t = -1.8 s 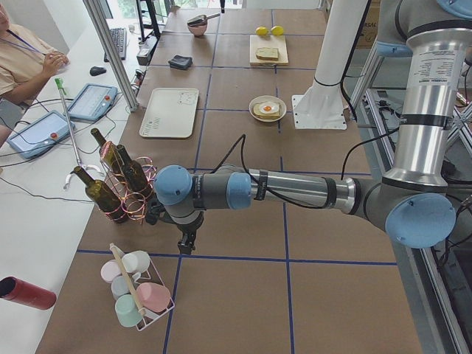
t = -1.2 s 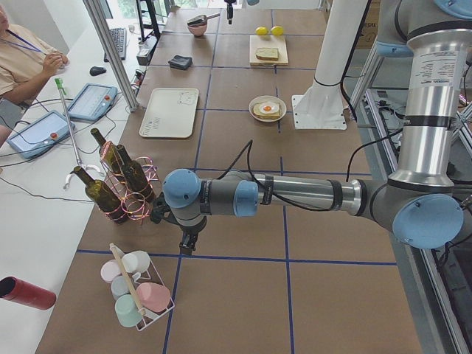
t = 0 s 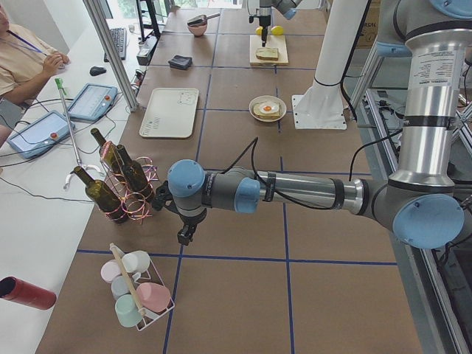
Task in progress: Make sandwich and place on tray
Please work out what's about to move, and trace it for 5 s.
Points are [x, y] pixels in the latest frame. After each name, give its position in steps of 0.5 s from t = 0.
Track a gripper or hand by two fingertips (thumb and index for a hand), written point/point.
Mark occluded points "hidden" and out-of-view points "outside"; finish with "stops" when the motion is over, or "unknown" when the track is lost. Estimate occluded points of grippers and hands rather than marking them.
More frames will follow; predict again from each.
plain bread slice: [267, 53] [267, 53] [267, 53] [267, 53] [268, 54] [268, 54] [267, 55] [264, 55] [259, 69] [260, 81] [263, 93]
robot's right gripper: [264, 47]/[265, 44] [267, 49]/[267, 46] [267, 51]/[267, 48] [268, 52]/[268, 51] [268, 52]/[268, 51] [268, 51]/[268, 51] [269, 49]/[269, 49] [267, 50]/[267, 50] [259, 65]/[259, 65] [263, 86]/[263, 86] [267, 96]/[267, 96]

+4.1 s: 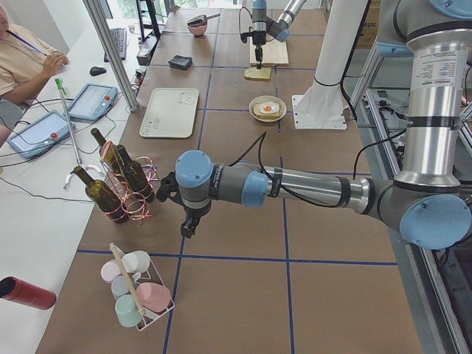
plain bread slice: [257, 73] [261, 84] [264, 96] [266, 104] stops
human hand on the right: [62, 57]/[65, 64] [62, 57]/[65, 64] [62, 57]/[65, 64] [62, 57]/[65, 64] [62, 57]/[65, 64] [62, 57]/[65, 64] [62, 57]/[65, 64] [58, 55]/[59, 60] [49, 49]/[44, 51] [40, 42]/[35, 41] [31, 34]/[25, 31]
robot's left gripper: [192, 232]/[205, 208] [192, 232]/[205, 208] [192, 232]/[205, 208] [192, 232]/[205, 208] [192, 232]/[205, 208] [191, 231]/[205, 208] [190, 226]/[202, 202] [198, 193]/[205, 172] [222, 153]/[223, 136] [248, 126]/[246, 113] [263, 122]/[261, 115]
robot's right gripper: [259, 70]/[259, 71] [264, 90]/[264, 90] [268, 98]/[268, 98] [268, 98]/[268, 98] [268, 99]/[268, 99] [268, 99]/[269, 98] [262, 92]/[265, 92] [246, 72]/[251, 70] [244, 57]/[248, 52] [245, 49]/[246, 44] [244, 49]/[246, 44]

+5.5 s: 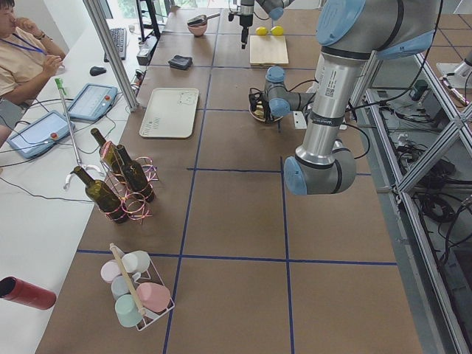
plain bread slice: [266, 104] [266, 104] [266, 104] [265, 104] [265, 104] [254, 97] [242, 89] [211, 92] [187, 95] [180, 99] [174, 102]
round plate with egg toast: [267, 108] [267, 108] [267, 108] [266, 107] [266, 107] [255, 100] [243, 93] [213, 96] [189, 99] [182, 103] [176, 106]
human hand on the right: [22, 26]/[15, 21] [31, 28]/[26, 23] [40, 35]/[37, 34] [48, 44]/[49, 46] [57, 52]/[60, 58] [58, 53]/[62, 60] stops
robot's left gripper: [266, 123]/[265, 118] [270, 124]/[269, 119] [272, 125]/[271, 121] [272, 124]/[271, 122] [272, 119]/[271, 119] [271, 111]/[271, 110] [256, 104]/[256, 103] [227, 105]/[227, 105] [200, 106]/[200, 105] [192, 111]/[191, 110] [191, 114]/[187, 109]
robot's right gripper: [244, 50]/[245, 45] [243, 50]/[245, 45] [243, 50]/[245, 46] [243, 50]/[245, 46] [244, 50]/[245, 46] [244, 50]/[246, 45] [247, 45]/[248, 41] [254, 39]/[255, 35] stops

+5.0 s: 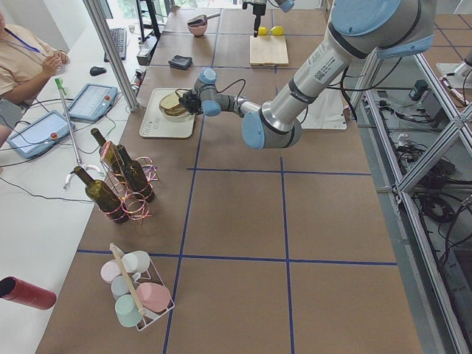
robot's left gripper: [192, 114]/[188, 110] [195, 111]/[189, 105] [206, 114]/[202, 108] [221, 133]/[220, 125] [212, 164]/[214, 155] [194, 203]/[199, 193] [195, 234]/[200, 221] [211, 245]/[218, 219] [209, 253]/[217, 227] [217, 255]/[222, 228] [216, 258]/[221, 231]
robot's right gripper: [255, 38]/[256, 35] [255, 38]/[256, 35] [254, 35]/[255, 33] [253, 32]/[254, 29] [249, 21]/[249, 16] [245, 10]/[244, 4] [238, 3]/outside stops

